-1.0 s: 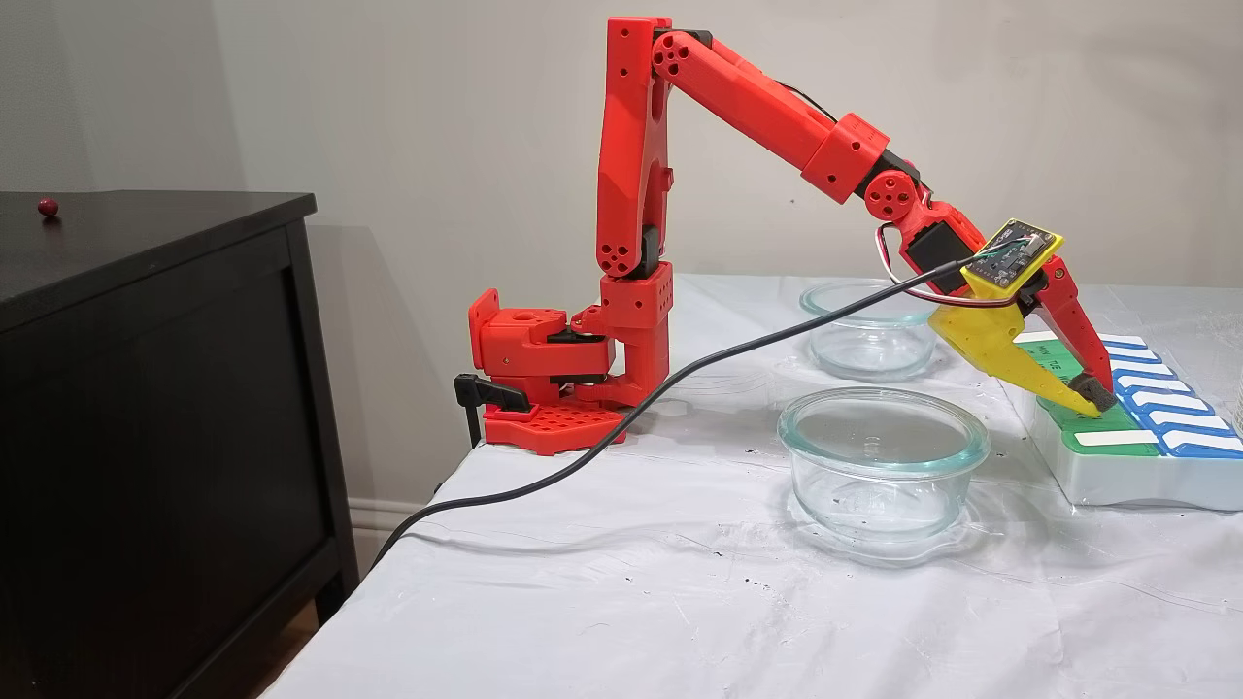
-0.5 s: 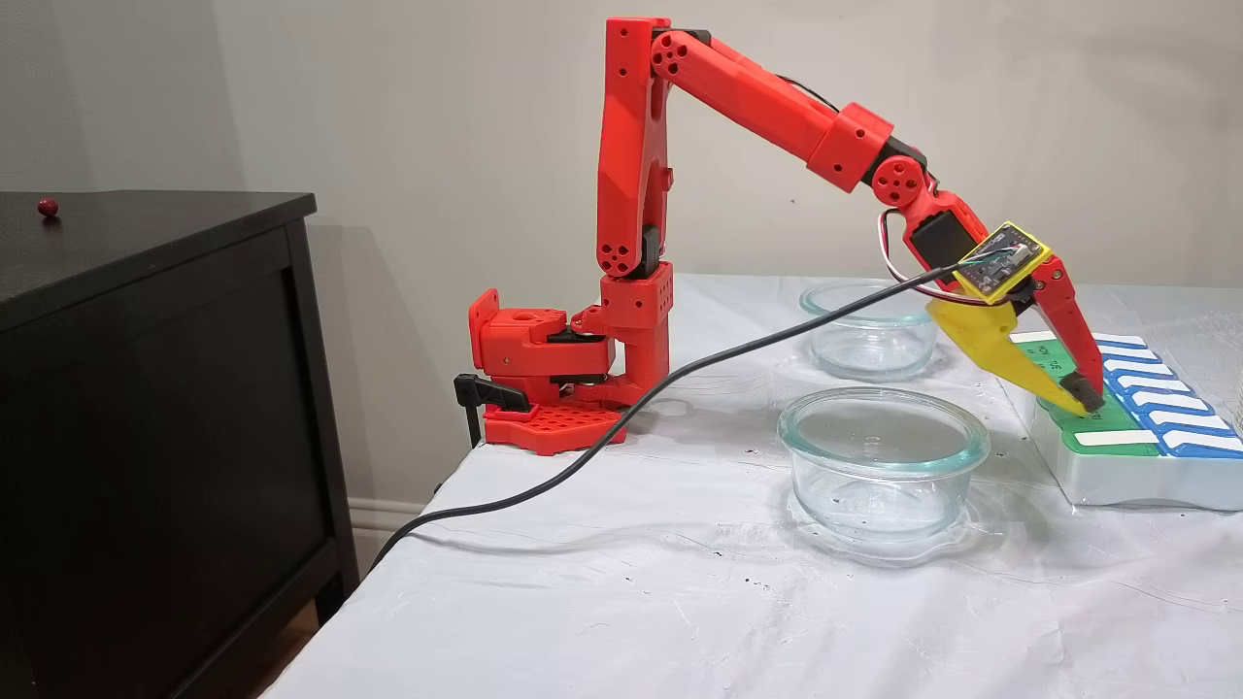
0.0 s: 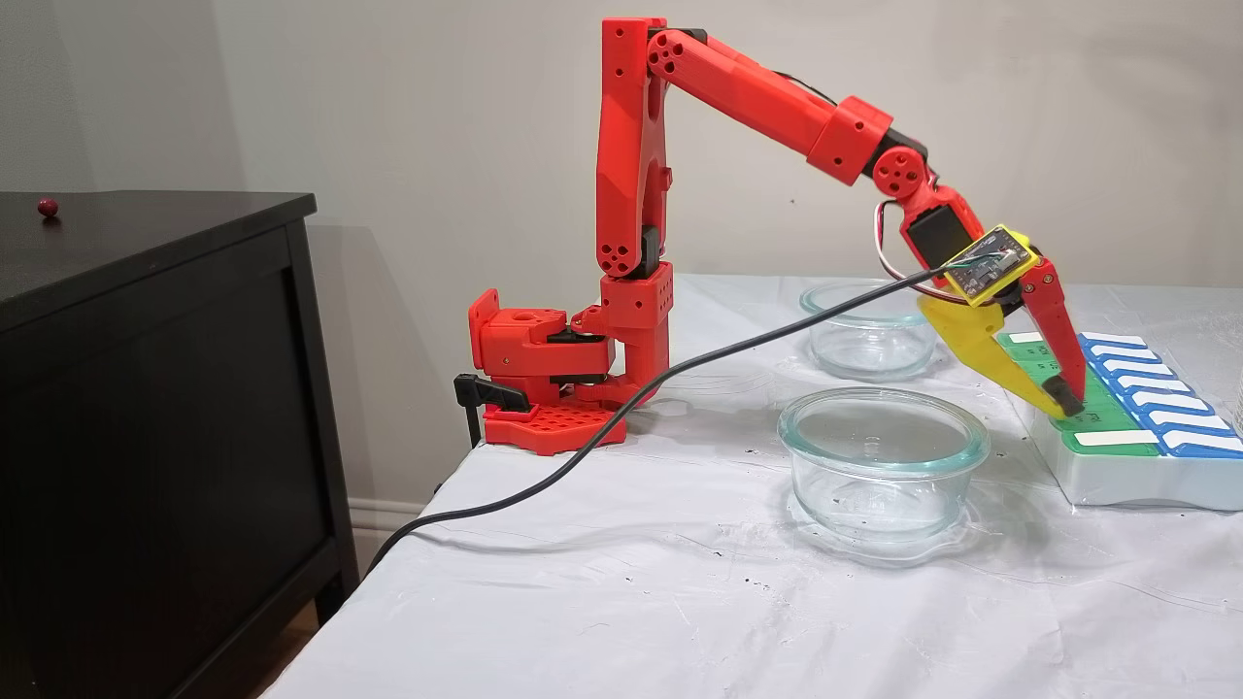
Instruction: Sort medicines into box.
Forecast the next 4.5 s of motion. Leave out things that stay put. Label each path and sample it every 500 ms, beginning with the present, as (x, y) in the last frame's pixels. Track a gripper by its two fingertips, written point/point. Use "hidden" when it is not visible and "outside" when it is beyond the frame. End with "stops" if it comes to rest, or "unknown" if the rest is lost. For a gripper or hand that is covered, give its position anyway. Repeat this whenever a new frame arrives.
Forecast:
red and yellow gripper: (1064, 419)/(1080, 412) (1057, 421)/(1072, 414) (958, 419)/(973, 412) (860, 417)/(874, 411) (761, 415)/(775, 410) (756, 415)/(768, 411) (792, 400)/(804, 397) (818, 390)/(829, 386) stops

